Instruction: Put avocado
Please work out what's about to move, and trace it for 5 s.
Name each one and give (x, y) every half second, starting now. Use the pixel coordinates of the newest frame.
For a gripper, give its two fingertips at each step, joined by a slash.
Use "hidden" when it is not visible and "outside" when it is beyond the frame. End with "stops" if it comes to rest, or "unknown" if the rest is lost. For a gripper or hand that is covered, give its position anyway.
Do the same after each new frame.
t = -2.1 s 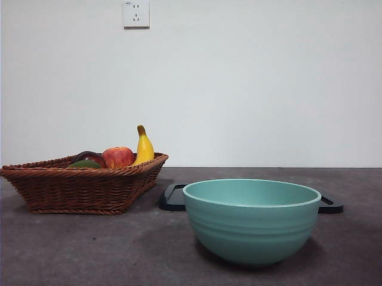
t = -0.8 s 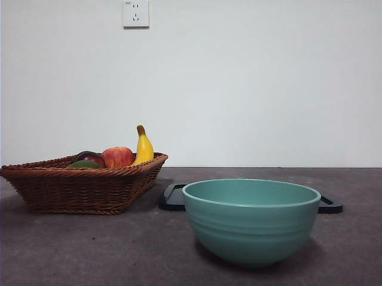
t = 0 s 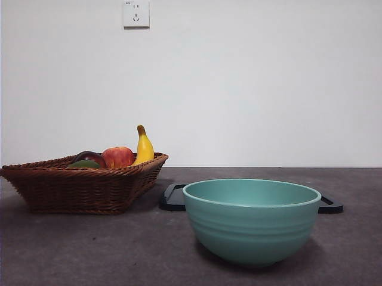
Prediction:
green avocado: (84, 176) (84, 176) (84, 176) (84, 176) (84, 176) (83, 176) (80, 174) (85, 141) (125, 67) (196, 77) (246, 160)
left gripper: outside outside (2, 22)/(36, 11) (42, 101)/(83, 91) (60, 152)/(99, 150) (65, 180)/(102, 178) (66, 185)/(99, 185) (73, 149)/(105, 149) (113, 76)/(148, 73) (183, 90)/(224, 83) (232, 170)/(275, 170)

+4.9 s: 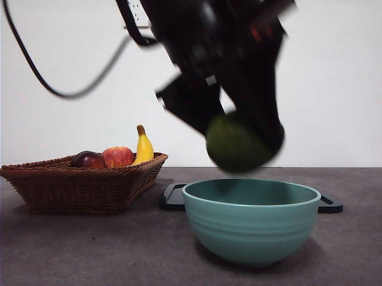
green avocado: (244, 140) (251, 209) (255, 217) (256, 218) (257, 218) (257, 218) (257, 218) (253, 217) (236, 177) (230, 149) (236, 173)
teal bowl: (251, 221) (251, 221) (251, 221) (251, 221) (251, 221) (251, 221) (251, 221) (253, 220) (239, 178) (233, 149) (238, 173)
left gripper: (232, 151)/(275, 149) (234, 216)/(277, 221) (242, 200)/(286, 210) outside outside outside outside (0, 30)/(1, 11) stops
right gripper: outside outside outside outside outside (289, 91)/(332, 114) (272, 142)/(308, 154) (272, 192)/(288, 193) (265, 166)/(271, 166) (258, 142)/(263, 143) (262, 167)/(267, 167)

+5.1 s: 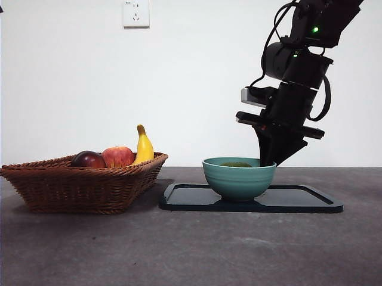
left gripper: (0, 30)/(2, 11) (0, 30)/(3, 11) (0, 27)/(15, 7) (0, 25)/(18, 5) outside outside outside outside outside outside outside
right gripper: (263, 173)/(267, 173) (262, 125)/(281, 128) (290, 8)/(310, 24) (314, 0)/(331, 16) (309, 0)/(327, 4) (308, 0)/(326, 2) (308, 0)/(326, 2) (308, 0)/(326, 2) (308, 0)/(326, 2) (308, 0)/(326, 2) outside

